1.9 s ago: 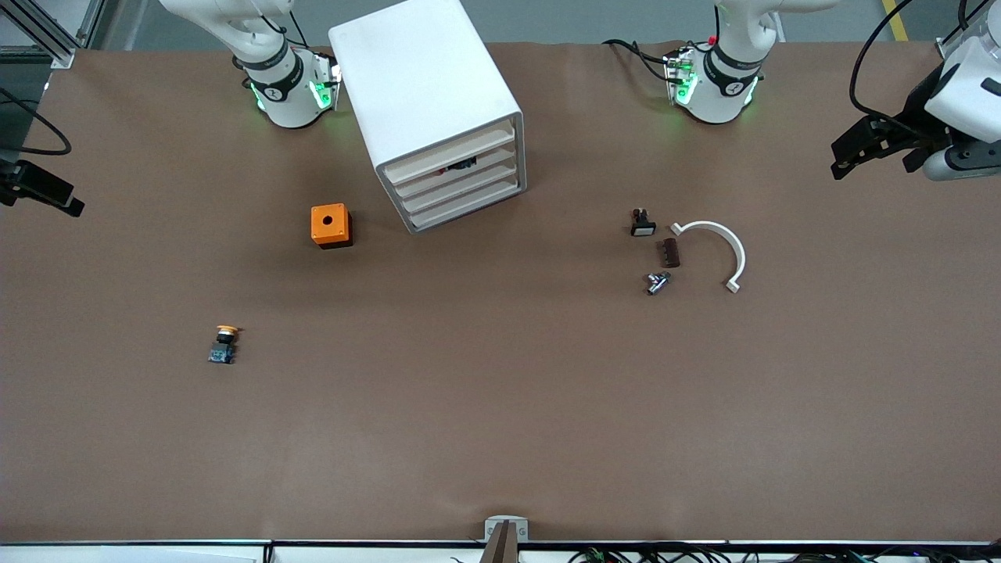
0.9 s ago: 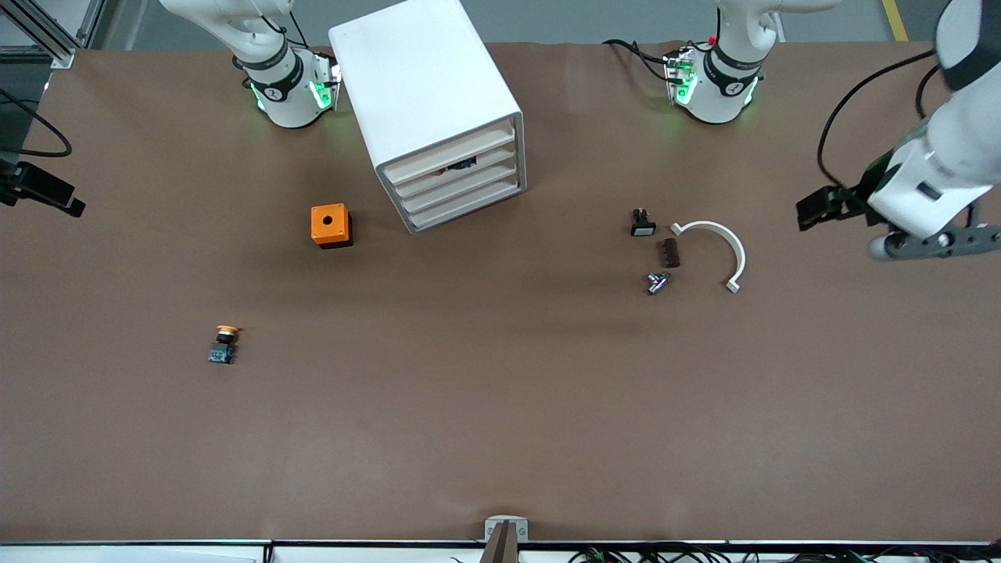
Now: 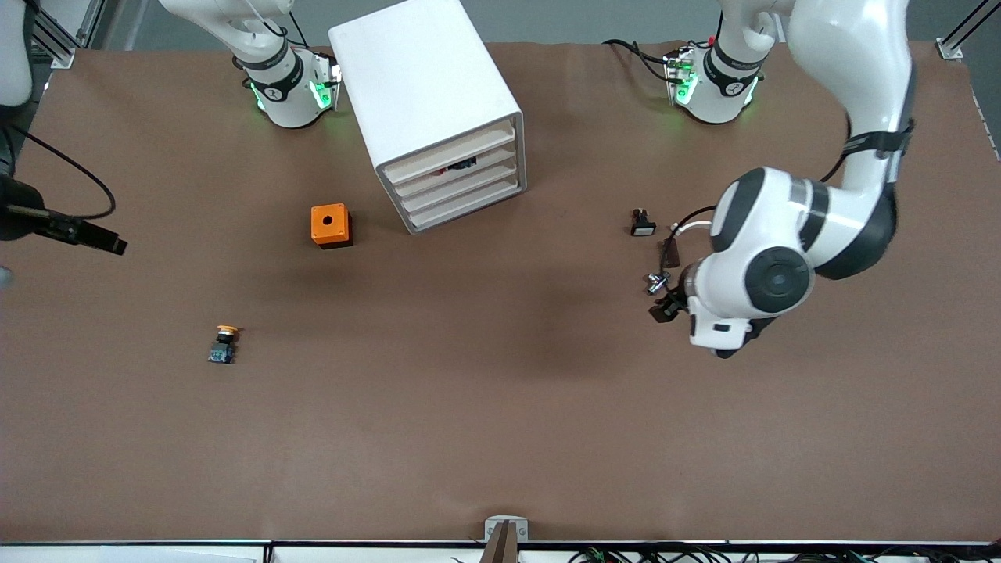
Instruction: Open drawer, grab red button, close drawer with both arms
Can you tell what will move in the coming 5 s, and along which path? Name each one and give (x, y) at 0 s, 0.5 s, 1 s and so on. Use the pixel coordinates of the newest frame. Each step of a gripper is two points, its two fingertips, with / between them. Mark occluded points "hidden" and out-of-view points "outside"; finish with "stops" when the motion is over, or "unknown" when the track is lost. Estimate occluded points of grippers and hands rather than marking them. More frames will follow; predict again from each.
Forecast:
white drawer: (432, 131) (432, 131) (432, 131) (432, 131) (432, 131) (432, 133) (442, 150) (461, 185) (465, 192) stops
red push button: (458, 163) (458, 163) (458, 163) (458, 163) (458, 163) (458, 164) (466, 181) (487, 218) (490, 227) stops
robot's left gripper: (659, 304)/(697, 272) (600, 312)/(622, 272) (562, 288)/(562, 245) (527, 251)/(515, 217) (511, 197)/(504, 173) (489, 169)/(485, 155) (495, 180)/(493, 176) (519, 223)/(518, 218) (536, 257)/(532, 230) (588, 302)/(584, 265) (627, 329)/(627, 287)
robot's right gripper: (70, 235)/(123, 249) (138, 267)/(184, 290) (183, 281)/(224, 309) (226, 285)/(262, 317) (266, 289)/(298, 323) (297, 291)/(324, 328) (333, 294)/(359, 333) (410, 279)/(435, 317) (456, 243)/(481, 281) (472, 214)/(496, 250) (484, 198)/(508, 233)

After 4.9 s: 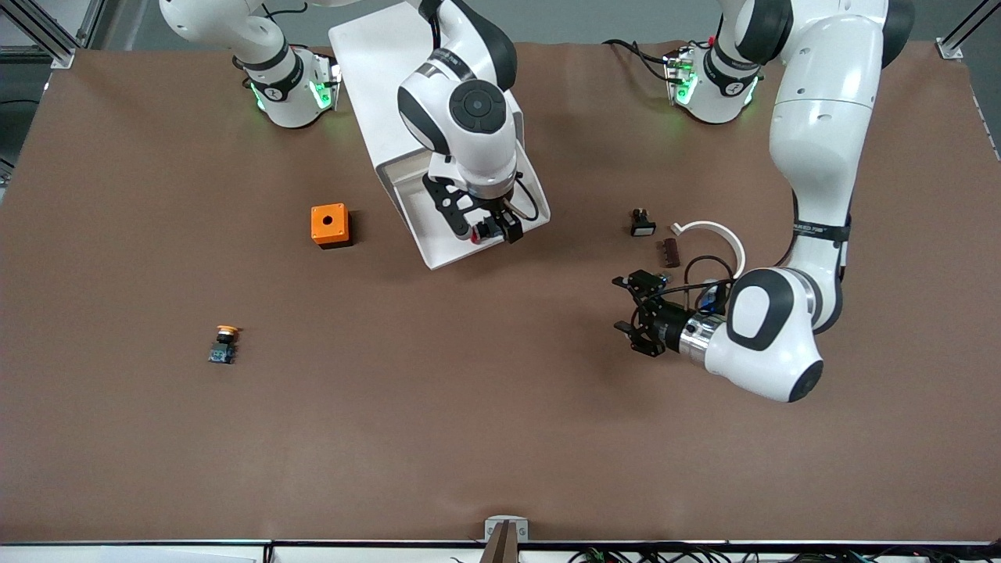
white drawer: (465, 192) (465, 192) (465, 192) (465, 192) (465, 192) (465, 192) (465, 192) (458, 179) (442, 151) (432, 131) (432, 131)
red push button: (490, 227) (490, 227) (489, 227) (488, 226) (487, 225) (440, 256) (346, 308) (282, 338) (271, 346) stops
robot's left gripper: (617, 323)/(615, 282) (641, 341)/(645, 296) (642, 351)/(656, 307) (630, 348)/(654, 309) (631, 350)/(663, 317) (603, 356)/(638, 327) (532, 318)/(573, 298) (495, 266)/(534, 249) (470, 217)/(508, 201) (458, 199)/(494, 181) (488, 248)/(523, 224)
robot's right gripper: (484, 199)/(508, 234) (485, 201)/(508, 234) (492, 205)/(510, 230) (495, 208)/(509, 227) (498, 213)/(509, 227) (457, 230)/(471, 244) (343, 289)/(361, 300) (249, 328)/(270, 330) (236, 348)/(255, 347) (258, 331)/(275, 330) (259, 324)/(279, 322)

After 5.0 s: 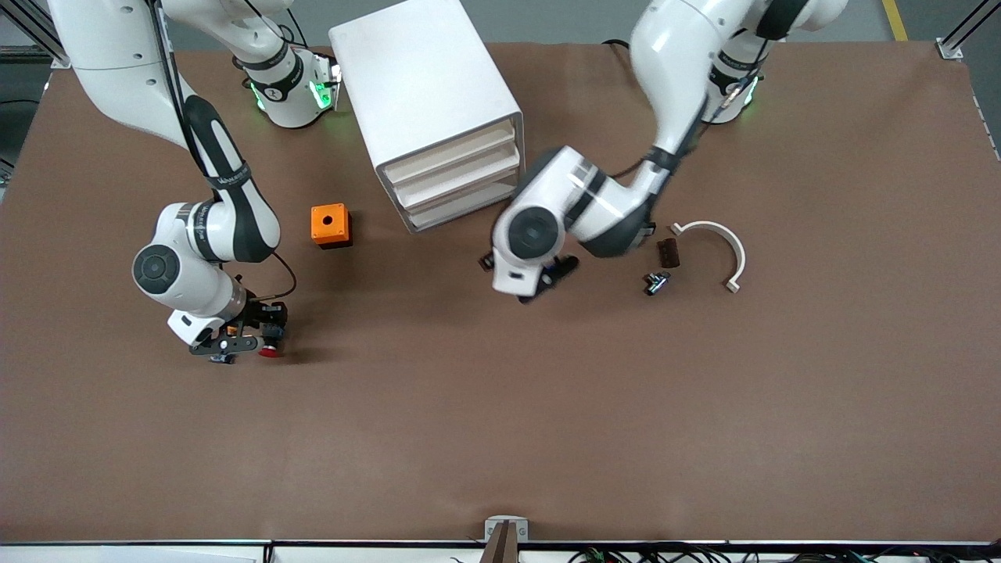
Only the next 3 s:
robot's left gripper: (491, 253)/(527, 228) (605, 330)/(643, 303) (687, 341)/(734, 318) (814, 307)/(869, 289) (852, 238)/(916, 227) (838, 171)/(903, 164) (834, 169)/(899, 162)
robot's right gripper: (258, 324)/(280, 322) (197, 344)/(242, 342) (148, 310)/(196, 311) (83, 257)/(136, 260) (24, 218)/(84, 228) stops

